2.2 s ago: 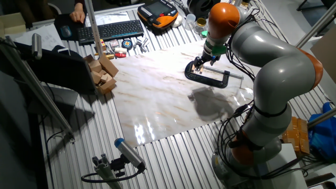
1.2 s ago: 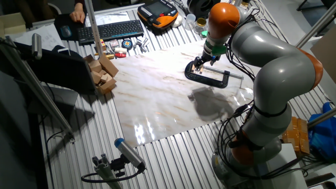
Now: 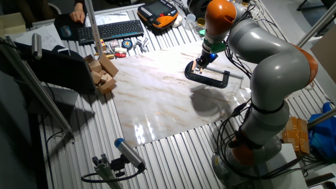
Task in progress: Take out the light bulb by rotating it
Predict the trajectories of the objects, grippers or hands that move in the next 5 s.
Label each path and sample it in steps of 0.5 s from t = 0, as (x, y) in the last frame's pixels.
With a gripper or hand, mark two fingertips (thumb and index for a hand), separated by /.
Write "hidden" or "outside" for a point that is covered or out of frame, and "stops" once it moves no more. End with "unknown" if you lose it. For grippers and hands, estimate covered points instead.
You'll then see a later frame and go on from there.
gripper: (202, 68)/(204, 68) (203, 68)/(203, 68) (202, 67)/(202, 67) (203, 64)/(203, 64) (201, 61)/(201, 61) (200, 58)/(200, 58) stops

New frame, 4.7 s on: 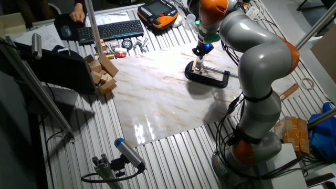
human hand: (83, 22)/(76, 22) (83, 22)/(76, 22) (83, 22)/(76, 22) (83, 22)/(76, 22) (83, 22)/(76, 22) (83, 22)/(76, 22) (83, 22)/(76, 22) (83, 22)/(76, 22) (82, 16)/(76, 18) (85, 7)/(80, 9) outside

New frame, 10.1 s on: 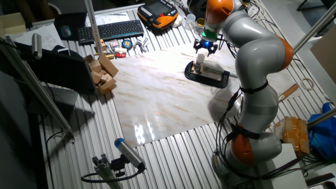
gripper: (196, 53)/(206, 56) (197, 52)/(206, 56) (197, 51)/(206, 57) (197, 50)/(205, 57) (198, 50)/(204, 57) (199, 49)/(204, 58) (200, 50)/(203, 58) (201, 51)/(202, 57) stops

